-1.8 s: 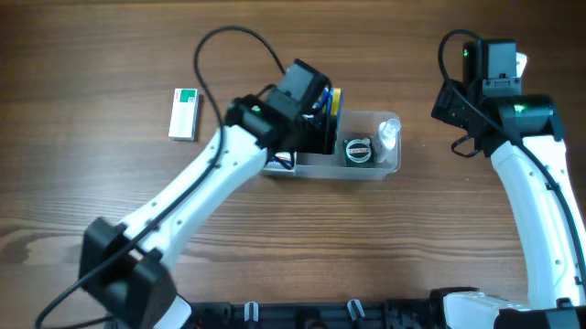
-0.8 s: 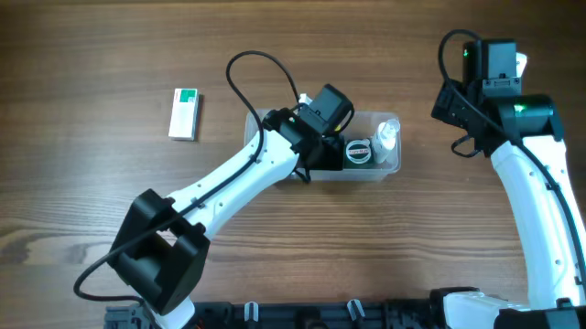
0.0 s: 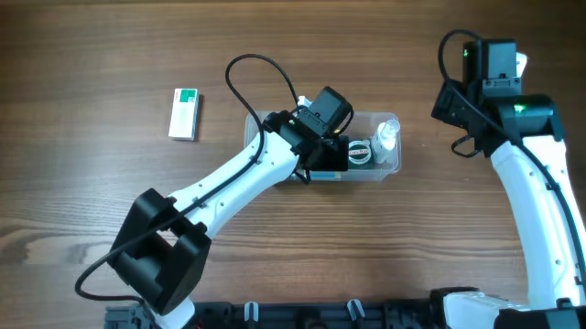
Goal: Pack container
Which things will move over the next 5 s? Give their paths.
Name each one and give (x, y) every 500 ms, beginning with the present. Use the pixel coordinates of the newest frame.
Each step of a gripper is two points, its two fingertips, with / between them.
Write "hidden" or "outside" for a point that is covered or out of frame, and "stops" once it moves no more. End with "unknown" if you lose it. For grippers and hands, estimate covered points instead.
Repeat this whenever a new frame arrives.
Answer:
slim white and green box: (184, 114) (184, 114) (184, 114) (184, 114) (184, 114) (184, 114) (187, 111) (200, 90) (229, 95) (281, 139) (289, 149)
left gripper: (327, 129)/(326, 169) (255, 97)/(259, 130) (212, 84)/(215, 116) (202, 91)/(196, 116) (201, 101)/(184, 115) (201, 112)/(173, 114) (198, 112)/(175, 112) (210, 95)/(186, 94) (235, 103)/(217, 96) (276, 150)/(280, 130) (283, 160)/(291, 137)

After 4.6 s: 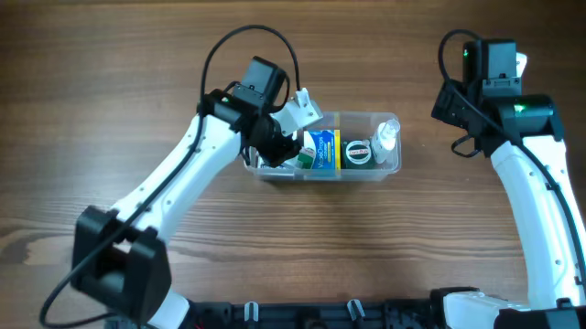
left gripper: (285, 159)/(293, 136) (282, 160)/(290, 137) (280, 160)/(288, 137) (247, 132)/(247, 119) (214, 104)/(205, 101) (181, 77)/(164, 82) stops
right gripper: (438, 101)/(458, 107) (438, 101)/(458, 107) (438, 101)/(458, 107) (438, 101)/(458, 107) (438, 101)/(458, 107) (438, 101)/(458, 107) (468, 129)/(504, 146) (510, 169)/(566, 199) (467, 157)/(519, 173) (426, 160)/(480, 160) (400, 172)/(454, 163)

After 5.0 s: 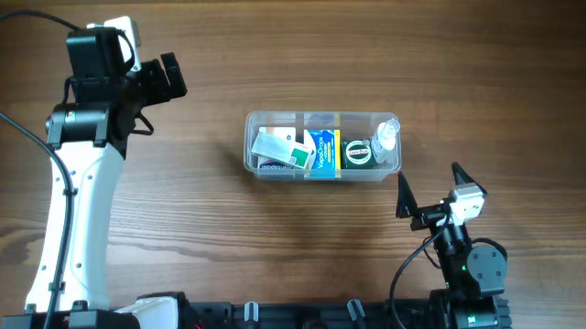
left gripper: (181, 77)/(164, 82) (181, 77)/(164, 82) (181, 77)/(164, 82) (159, 84)/(134, 95) (160, 177)/(94, 186) (194, 175)/(139, 173) (206, 177)/(153, 171) (215, 178)/(165, 170) stops

